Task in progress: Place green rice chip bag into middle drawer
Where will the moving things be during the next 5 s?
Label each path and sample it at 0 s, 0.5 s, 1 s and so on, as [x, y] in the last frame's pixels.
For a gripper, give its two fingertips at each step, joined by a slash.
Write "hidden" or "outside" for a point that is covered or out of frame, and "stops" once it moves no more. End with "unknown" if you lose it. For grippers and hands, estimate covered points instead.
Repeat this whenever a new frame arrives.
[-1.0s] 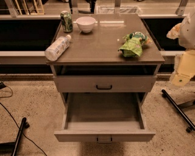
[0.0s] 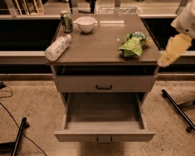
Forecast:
green rice chip bag: [134, 44] [134, 44] [134, 44] [132, 46] [131, 46] [132, 45] [136, 40] [129, 48] [121, 60] [119, 66] [122, 67]
robot gripper: [161, 65]/[160, 62] [144, 45]/[144, 43] [126, 40]/[131, 41] [119, 44]/[132, 46] [121, 44]/[132, 47] [124, 42]/[131, 44] [130, 38]/[132, 39] [125, 48]/[127, 44] [119, 61]/[122, 51] [119, 69]/[118, 55] [123, 72]/[121, 55]

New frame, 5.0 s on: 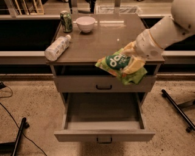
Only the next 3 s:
green rice chip bag: [122, 67] [126, 73] [126, 84] [124, 98] [122, 111] [115, 115] [108, 118]
robot gripper: [123, 72]/[121, 55] [127, 81]/[125, 64] [128, 93]/[125, 76] [127, 106]/[123, 91] [126, 119]/[121, 105] [118, 123]/[114, 109] [111, 127]/[106, 110]

